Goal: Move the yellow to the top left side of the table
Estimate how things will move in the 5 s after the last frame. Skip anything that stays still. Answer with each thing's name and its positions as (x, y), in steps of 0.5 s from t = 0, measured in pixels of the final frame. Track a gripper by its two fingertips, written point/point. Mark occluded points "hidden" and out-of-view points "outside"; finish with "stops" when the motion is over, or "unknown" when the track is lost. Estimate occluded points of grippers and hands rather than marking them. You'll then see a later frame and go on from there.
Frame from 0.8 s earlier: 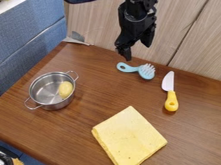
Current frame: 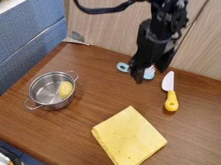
yellow cloth: (129, 137) (129, 137) (129, 137) (122, 127) (110, 111) (100, 99) (100, 98) (100, 98) (100, 91) (100, 79) (100, 72)
yellow potato: (66, 90) (66, 90) (66, 90) (66, 90) (66, 90) (66, 90) (66, 90) (66, 90) (64, 87) (58, 83) (51, 84)
black robot gripper: (139, 83)/(162, 72) (130, 136)/(158, 125) (122, 159)/(151, 150) (115, 152)/(141, 144) (106, 131)/(129, 121) (98, 111)/(117, 99) (93, 99)/(110, 87) (89, 99)/(105, 86) (89, 91)/(104, 79) (90, 79)/(103, 68) (91, 72)/(103, 61)

